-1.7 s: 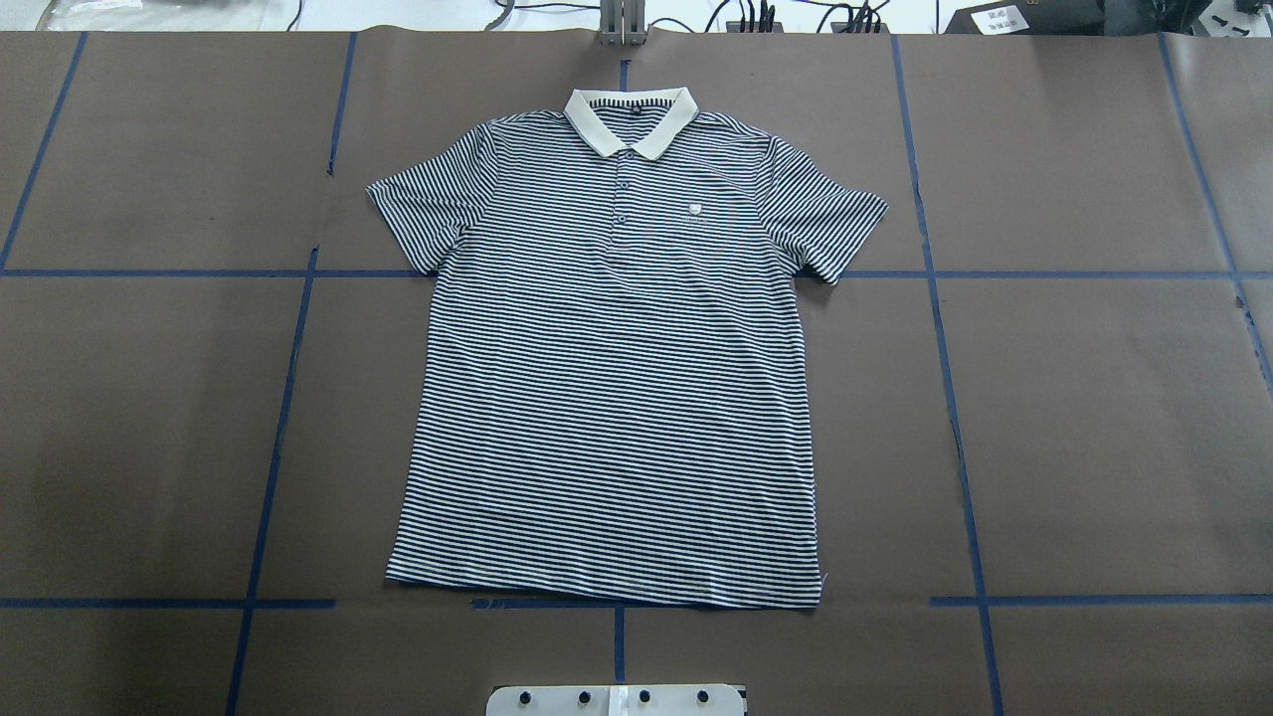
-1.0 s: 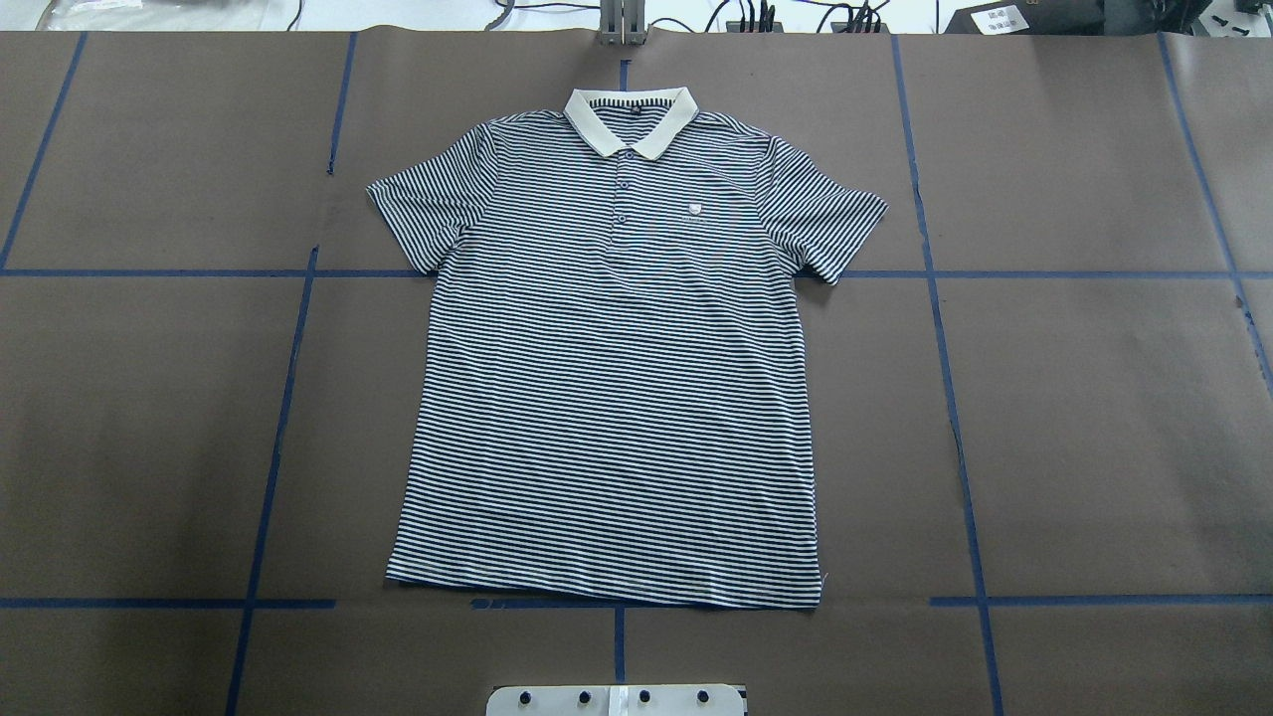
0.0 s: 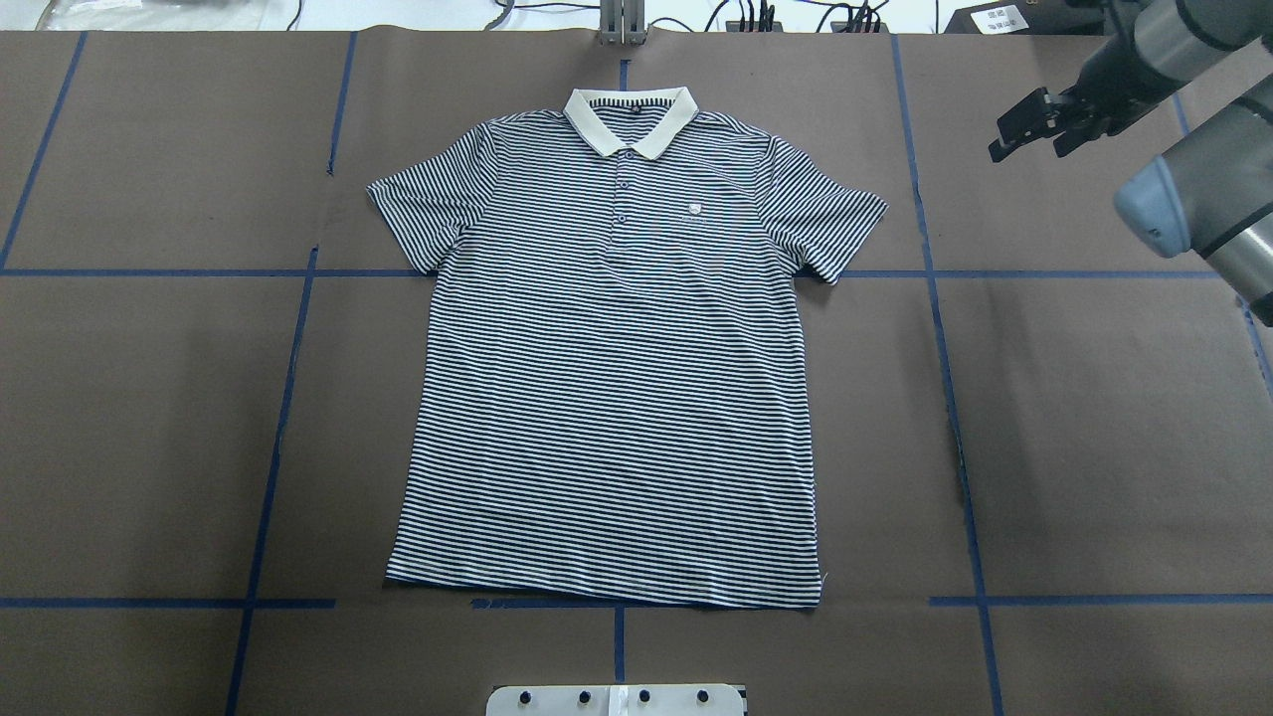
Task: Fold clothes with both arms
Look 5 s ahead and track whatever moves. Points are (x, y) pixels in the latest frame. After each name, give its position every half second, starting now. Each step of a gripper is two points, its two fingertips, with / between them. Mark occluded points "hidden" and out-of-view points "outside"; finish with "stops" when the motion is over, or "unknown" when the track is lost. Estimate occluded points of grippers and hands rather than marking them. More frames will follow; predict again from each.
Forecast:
robot's left gripper: outside outside/(58, 115) (6, 95)/(75, 107) (8, 92)/(77, 105) (9, 91)/(78, 104) (10, 88)/(79, 101) (9, 84)/(78, 97) (8, 83)/(77, 97) (10, 76)/(80, 89) (85, 58)/(158, 64) (288, 156)/(356, 141)
robot's right gripper: (990, 158)/(1051, 153) (876, 184)/(938, 182) (846, 202)/(908, 196) (847, 211)/(905, 205) (857, 212)/(889, 209) (866, 208)/(866, 208) (822, 189)/(822, 189) (729, 163)/(729, 163) (695, 167)/(697, 166) (673, 168)/(719, 166) (697, 154)/(771, 161)

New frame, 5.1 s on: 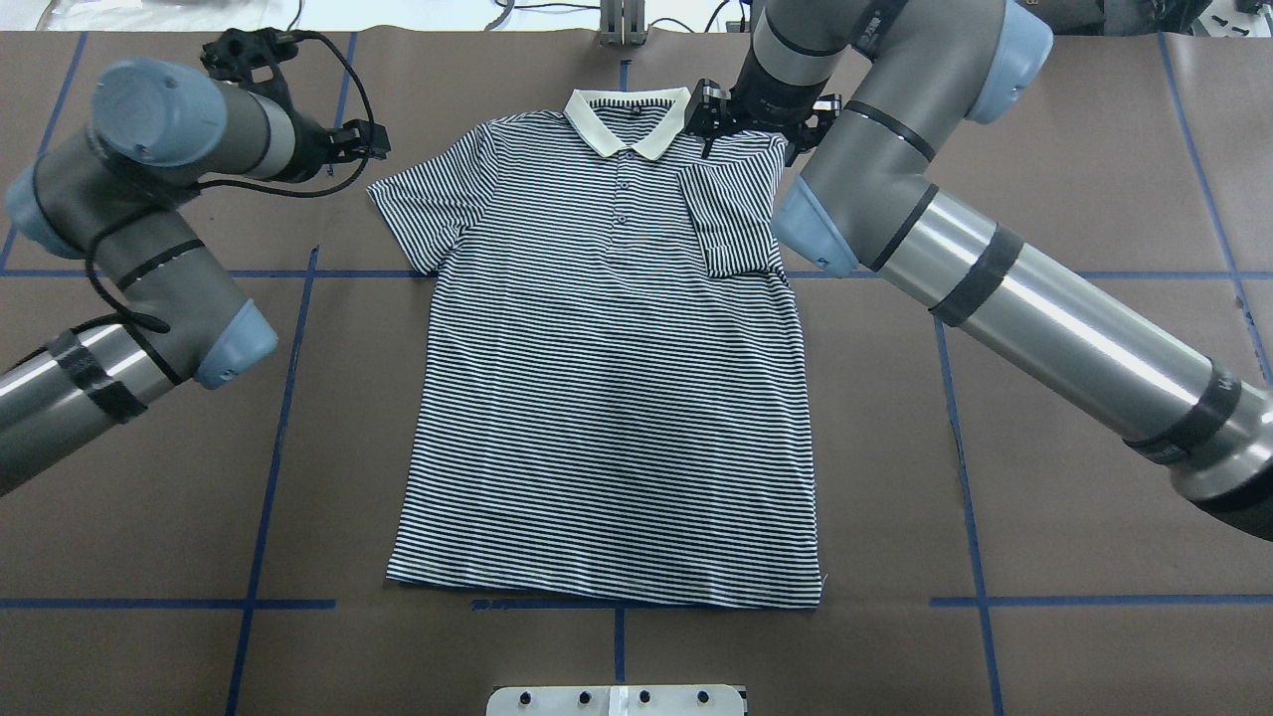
robot's left gripper: (311, 166)/(378, 151) (343, 188)/(405, 176) (352, 198)/(411, 188) (361, 197)/(409, 190) (377, 194)/(399, 191) (403, 186)/(404, 186) (471, 156)/(473, 156) (535, 177)/(537, 177) (549, 181)/(573, 172) (514, 209)/(579, 188) (424, 241)/(497, 228)
robot's right gripper: (708, 153)/(784, 161) (739, 154)/(816, 164) (741, 153)/(818, 163) (742, 154)/(819, 164) (745, 156)/(821, 166) (750, 159)/(825, 170) (764, 160)/(840, 170) (815, 165)/(887, 175) (829, 175)/(901, 183) (820, 190)/(892, 199) (801, 317)/(876, 335)

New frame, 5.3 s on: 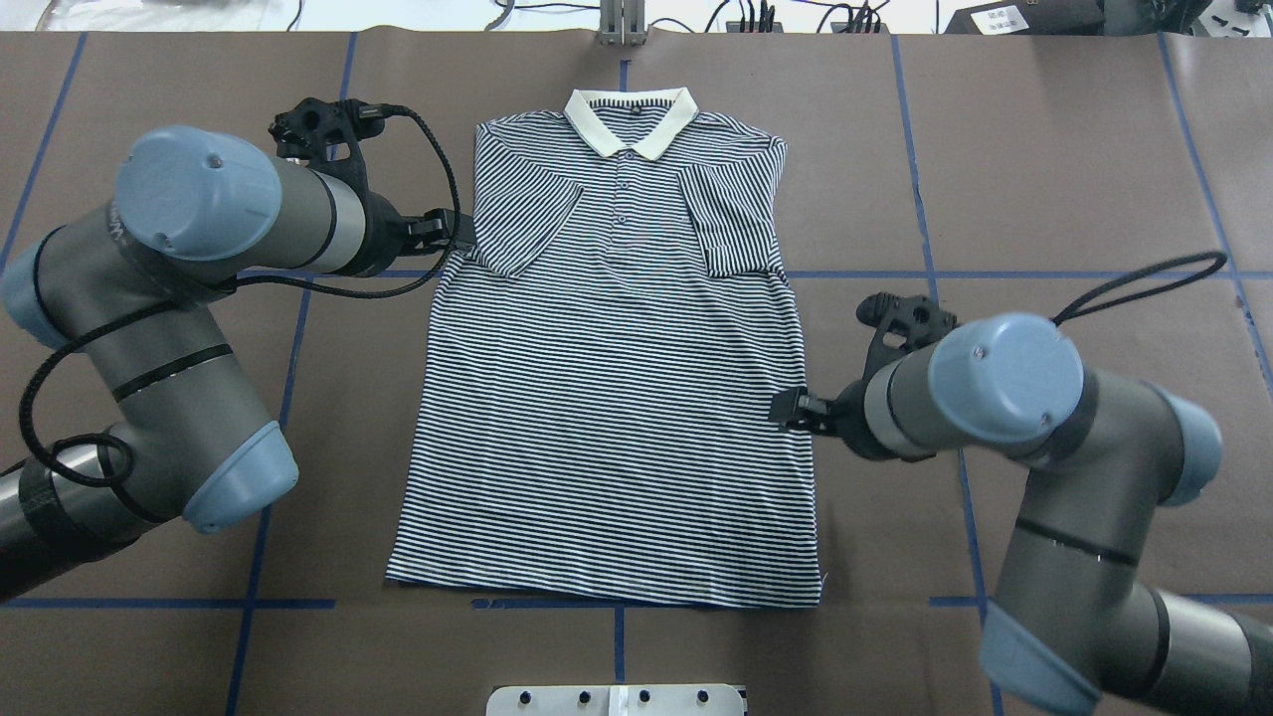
robot's left gripper: (388, 254)/(465, 242) (376, 258)/(454, 245) (380, 256)/(458, 243) (382, 252)/(460, 239) (382, 252)/(460, 239) (381, 251)/(459, 239) (369, 274)/(447, 257) (361, 423)/(436, 393) (368, 556)/(442, 521) (370, 593)/(440, 559) (365, 592)/(431, 560)
robot's right gripper: (785, 421)/(860, 442) (757, 547)/(834, 567) (762, 567)/(840, 586) (771, 577)/(848, 596) (783, 583)/(840, 597) (808, 591)/(810, 592) (803, 582)/(804, 582) (800, 558)/(801, 558) (795, 553)/(797, 554) stops

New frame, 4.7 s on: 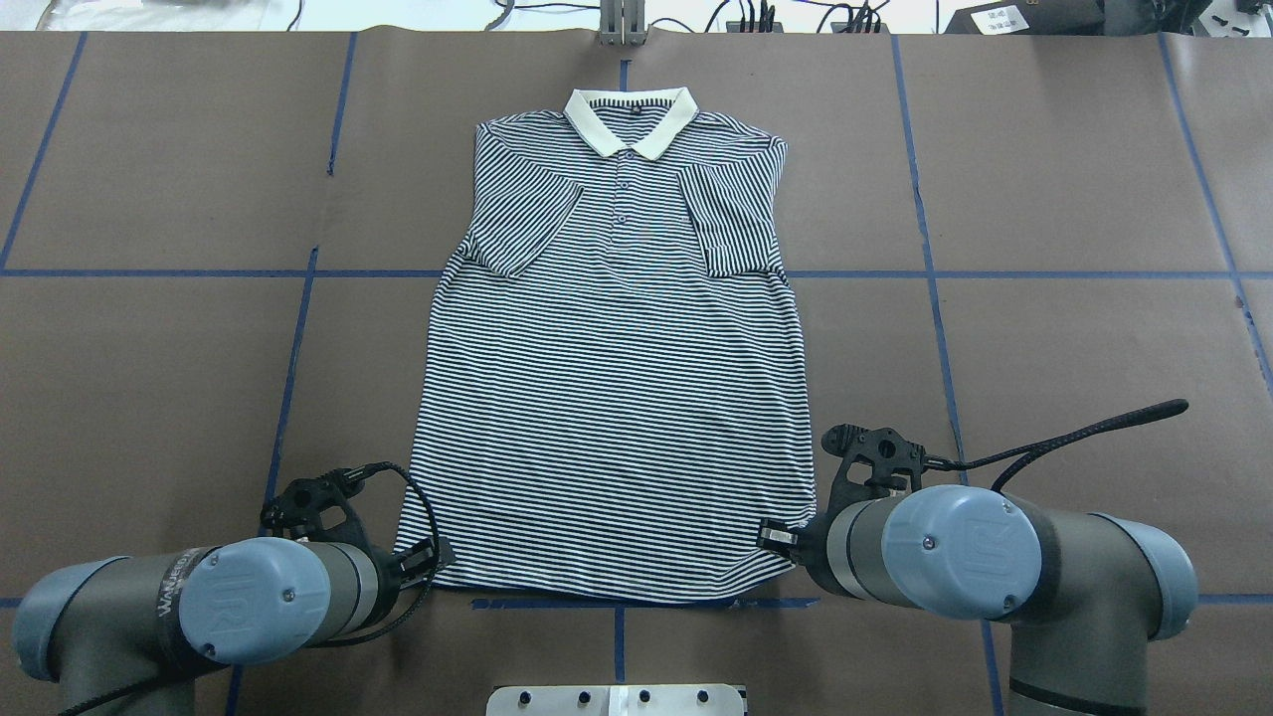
striped polo shirt: (617, 364) (617, 364) (617, 364) (617, 362) (617, 361) (622, 410) (628, 459) (629, 486) (627, 441) (624, 389) (620, 368)
robot's left gripper: (368, 595)/(436, 561) (363, 591)/(429, 559) (370, 587)/(424, 561) (407, 574)/(410, 573) (419, 567)/(420, 566) (409, 564)/(410, 564) (382, 642)/(383, 641) (381, 702)/(383, 701) (402, 621)/(404, 620) (397, 481)/(399, 480) (425, 369)/(426, 368)
robot's right gripper: (792, 550)/(794, 550) (793, 549)/(795, 549) (793, 548)/(795, 548) (795, 545)/(797, 545) (798, 540)/(800, 541) (807, 548)/(809, 548) (868, 621)/(870, 622) (891, 695)/(893, 695) (868, 543)/(869, 543) (832, 390)/(833, 390) (794, 298)/(796, 298)

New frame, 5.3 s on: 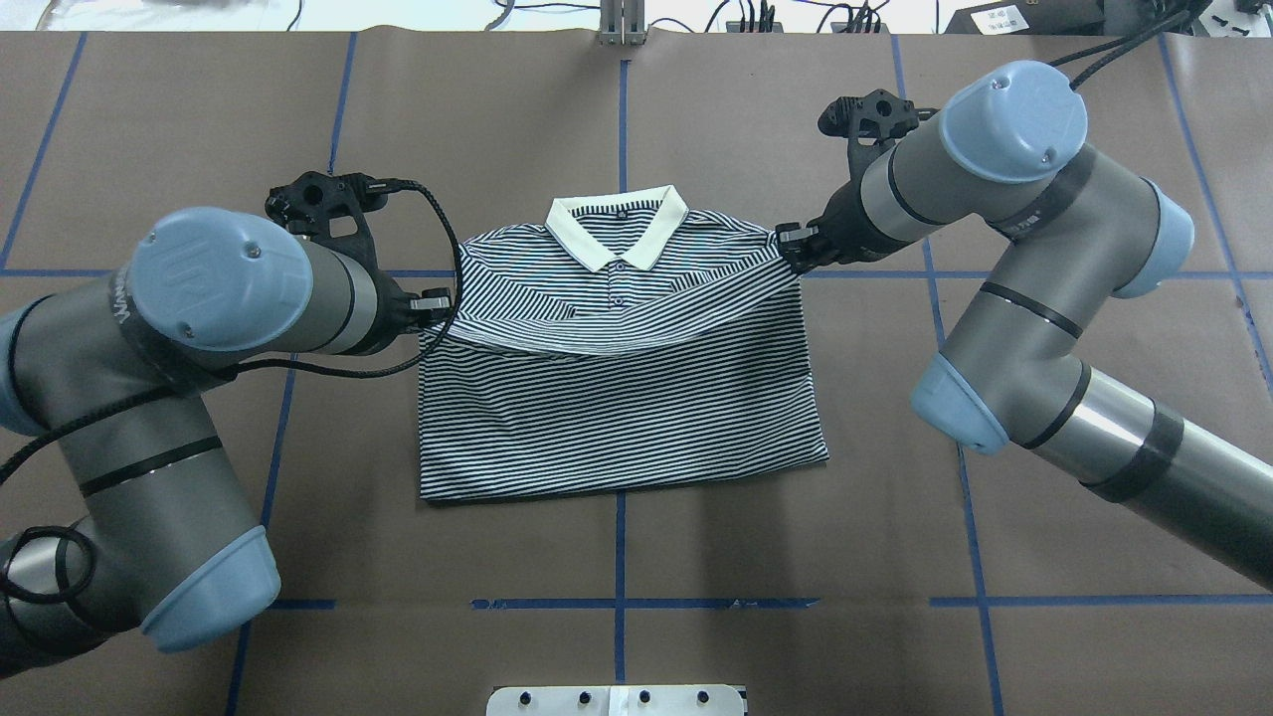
striped polo shirt: (619, 358) (619, 337) stops
robot's left gripper: (415, 324)/(417, 324) (404, 264)/(405, 264) (408, 231)/(409, 231) (410, 229)/(411, 229) (430, 225)/(431, 225) (399, 229)/(444, 219) (380, 230)/(451, 214) (376, 232)/(448, 215) (385, 235)/(456, 214) stops
robot's right gripper: (795, 267)/(797, 267) (800, 217)/(802, 217) (787, 185)/(789, 185) (782, 181)/(783, 182) (775, 178)/(777, 178) (766, 182)/(803, 185) (771, 207)/(837, 215) (779, 312)/(849, 329) (772, 379)/(842, 394) (769, 402)/(838, 415) (772, 404)/(828, 414)

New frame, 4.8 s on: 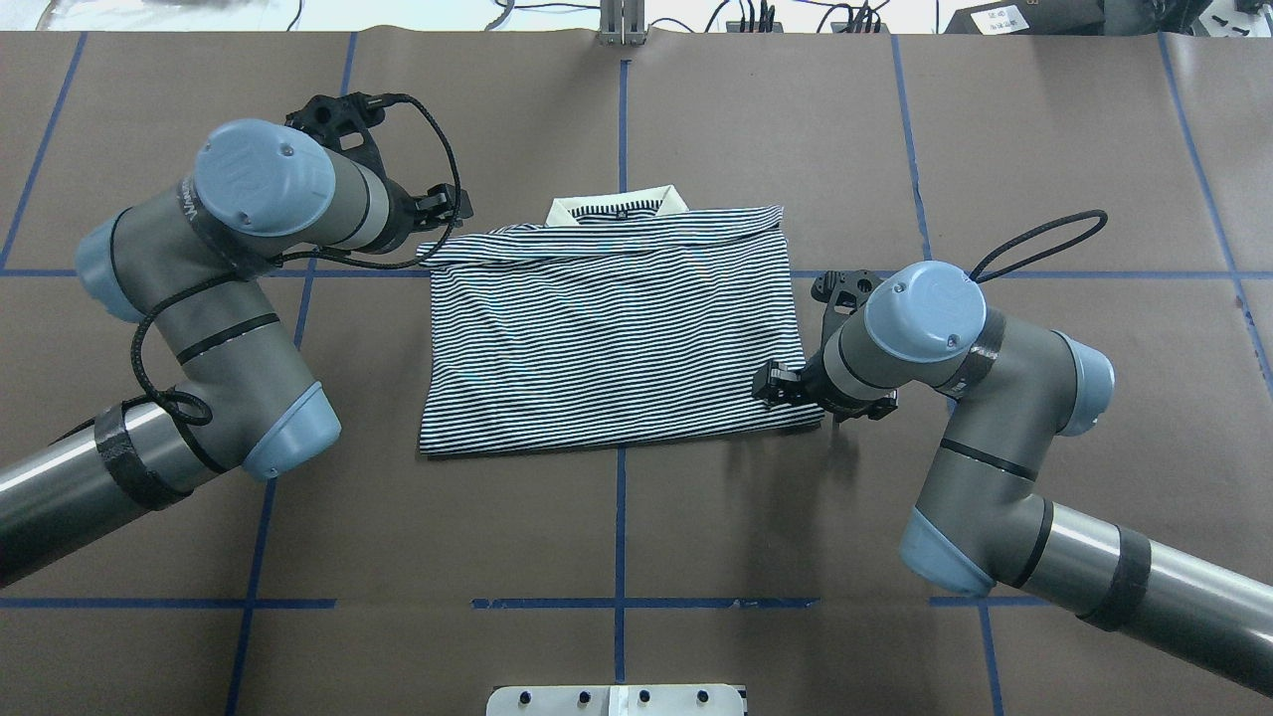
striped polo shirt: (619, 328) (619, 328) (633, 342) (684, 398) (731, 481) (744, 509) stops
robot's left gripper: (384, 240)/(455, 219) (378, 247)/(449, 226) (383, 249)/(453, 228) (393, 258)/(463, 236) (410, 273)/(480, 251) (439, 305)/(509, 283) (493, 431)/(562, 398) (483, 491)/(550, 452) (480, 516)/(546, 478) (489, 526)/(551, 489) (514, 524)/(541, 509)
robot's right gripper: (769, 402)/(836, 414) (790, 409)/(806, 412) (805, 415)/(808, 415) (864, 505)/(867, 506) (881, 664)/(884, 665) (850, 677)/(902, 687) (793, 520)/(879, 536) (782, 449)/(867, 462) stops

